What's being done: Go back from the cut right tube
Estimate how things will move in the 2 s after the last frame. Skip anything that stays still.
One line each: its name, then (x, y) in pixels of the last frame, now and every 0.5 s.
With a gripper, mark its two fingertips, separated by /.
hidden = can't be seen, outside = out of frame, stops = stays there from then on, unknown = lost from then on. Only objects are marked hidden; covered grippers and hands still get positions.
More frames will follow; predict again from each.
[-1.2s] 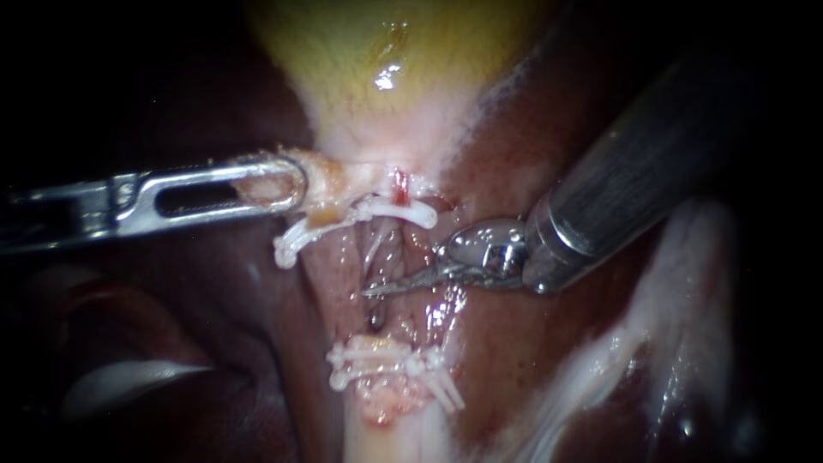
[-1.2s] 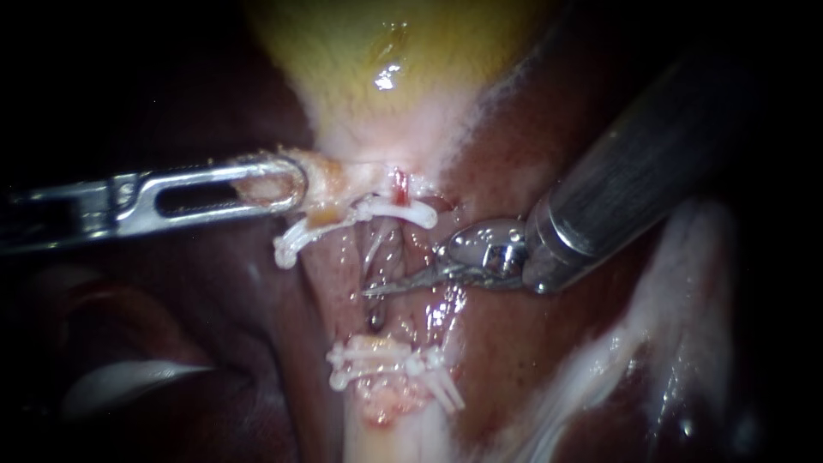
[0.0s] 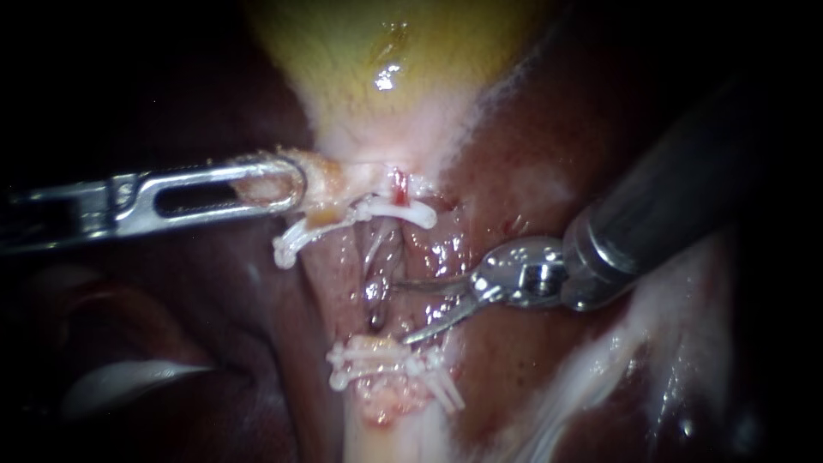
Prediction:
left gripper: (306, 180)/(302, 189) (306, 180)/(302, 189) (320, 184)/(316, 193) (355, 193)/(351, 202) (382, 192)/(377, 201)
right gripper: (392, 283)/(403, 341) (469, 252)/(476, 317) (517, 233)/(523, 303) (523, 234)/(529, 304) (526, 237)/(532, 306)

